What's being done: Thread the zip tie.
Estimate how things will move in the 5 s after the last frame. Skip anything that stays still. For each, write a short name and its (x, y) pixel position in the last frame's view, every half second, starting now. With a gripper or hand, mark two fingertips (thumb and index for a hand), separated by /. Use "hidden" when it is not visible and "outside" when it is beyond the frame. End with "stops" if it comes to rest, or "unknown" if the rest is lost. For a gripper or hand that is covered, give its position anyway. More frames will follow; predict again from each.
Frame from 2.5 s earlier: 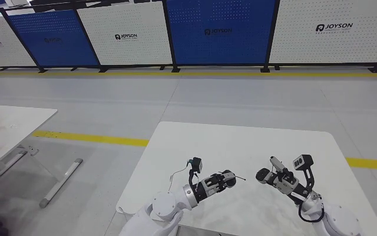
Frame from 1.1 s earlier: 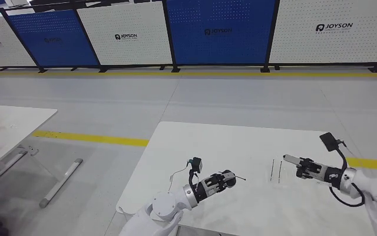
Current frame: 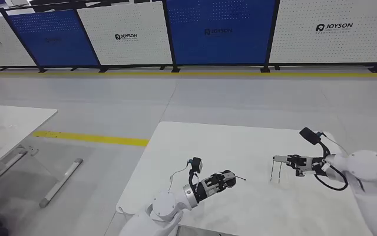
robot's right gripper: (273, 158)/(295, 170) (268, 158)/(296, 169) (265, 159)/(293, 170) (261, 158)/(289, 172) (259, 160)/(287, 171) (258, 163)/(285, 170) (259, 161)/(287, 168) (264, 161)/(292, 168) (269, 165)/(286, 170) (271, 168)/(286, 172) (272, 169)/(286, 173)

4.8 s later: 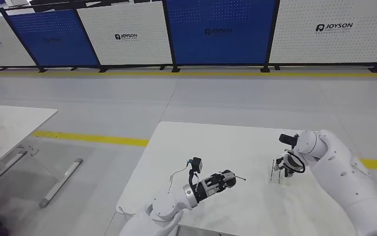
black zip tie: (280, 172) (280, 172) (280, 172) (279, 172) (279, 171) (280, 169) (279, 170) (285, 169) (283, 165) (283, 165) (286, 161)
robot's right gripper: (273, 169)/(285, 173) (273, 170)/(284, 174) (273, 172)/(283, 175) (276, 173)/(280, 174) (279, 173)/(279, 173) (279, 170)/(279, 170) (278, 171)/(278, 171) (283, 170)/(284, 170) (282, 166)/(283, 166) stops

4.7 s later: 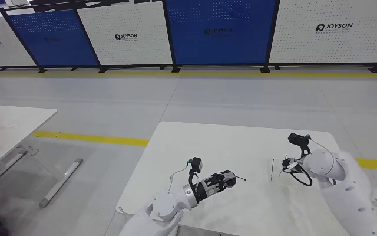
black zip tie: (283, 165) (288, 158) (292, 155) (292, 155) (294, 153) (297, 152) (297, 150) (291, 150) (283, 153) (279, 154) (280, 154)
robot's right gripper: (282, 166)/(283, 166) (287, 158)/(287, 158) (291, 155)/(291, 155) (291, 155)/(291, 155) (293, 150)/(293, 150) (295, 151)/(296, 151) (295, 151)/(295, 151) (290, 146)/(291, 146) (282, 151)/(282, 151) (276, 153)/(277, 153) (276, 153)/(277, 153)

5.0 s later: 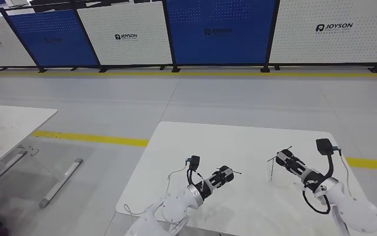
black zip tie: (229, 171) (229, 171) (229, 171) (229, 178) (230, 181) (233, 181) (236, 181) stops
black zip tie: (280, 154) (278, 162) (276, 167) (276, 166) (276, 166) (276, 166) (274, 169) (269, 178) (273, 179) (270, 185) (267, 185)
robot's left gripper: (232, 168)/(233, 168) (232, 168)/(233, 168) (232, 168)/(233, 168) (234, 175)/(234, 175) (233, 181)/(233, 181) (240, 180)/(240, 180) stops
robot's right gripper: (276, 153)/(277, 153) (280, 162)/(280, 162) (272, 165)/(273, 165) (272, 165)/(273, 165) (272, 165)/(273, 165) (272, 165)/(273, 165) (270, 167)/(270, 167) (265, 175)/(265, 175) (272, 177)/(272, 177) (269, 182)/(269, 182) (267, 185)/(267, 185)

